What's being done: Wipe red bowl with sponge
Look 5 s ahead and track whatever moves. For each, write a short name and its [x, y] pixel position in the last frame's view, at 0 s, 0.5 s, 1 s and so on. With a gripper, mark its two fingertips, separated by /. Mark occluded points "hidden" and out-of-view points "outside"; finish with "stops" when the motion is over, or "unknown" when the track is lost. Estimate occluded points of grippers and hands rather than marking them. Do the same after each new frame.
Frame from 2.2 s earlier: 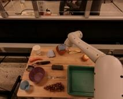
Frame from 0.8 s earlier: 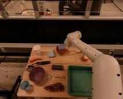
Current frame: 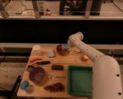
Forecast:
blue sponge: [65, 47] [65, 46] [63, 44] [62, 44] [61, 44] [60, 45] [59, 46] [60, 47] [61, 48] [62, 48] [64, 48]
robot's right gripper: [68, 45]/[68, 45] [68, 44]/[68, 44] [66, 42]/[66, 42] [65, 42]/[64, 41] [63, 42]/[63, 42] [62, 43]/[62, 42] [62, 44]/[61, 43] [62, 45]/[62, 44] [63, 46]/[63, 45] [65, 46]/[65, 46] [67, 46]/[67, 46]

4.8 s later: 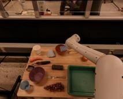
blue sponge: [63, 49] [64, 48] [64, 46] [62, 45] [61, 45] [59, 45] [59, 46] [59, 47] [60, 48] [63, 48] [64, 48]
robot's right gripper: [66, 46]/[66, 46] [67, 46]/[67, 45] [66, 44]/[66, 43] [65, 42]/[65, 42] [63, 42]/[63, 41] [62, 42]/[62, 42] [62, 44]/[61, 43] [61, 45]/[61, 44] [63, 46]/[62, 45] [66, 46]/[66, 45] [67, 46]/[67, 46]

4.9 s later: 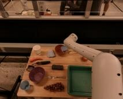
blue sponge: [64, 49] [64, 47] [62, 45] [60, 45] [59, 45] [60, 46] [60, 46] [60, 45] stops
robot's right gripper: [67, 46]/[67, 46] [66, 44]/[66, 44] [64, 42]/[64, 41] [63, 42]/[62, 42] [62, 43]/[62, 42] [63, 43]/[62, 43] [63, 43]/[63, 43] [63, 43]/[62, 43] [61, 44]/[61, 44] stops

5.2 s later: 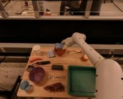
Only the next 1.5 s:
blue sponge: [59, 46] [59, 46] [59, 49] [59, 50]
robot's right gripper: [62, 46]/[61, 44] [62, 49]/[60, 40] [62, 50]/[60, 39] [62, 49]/[60, 38]

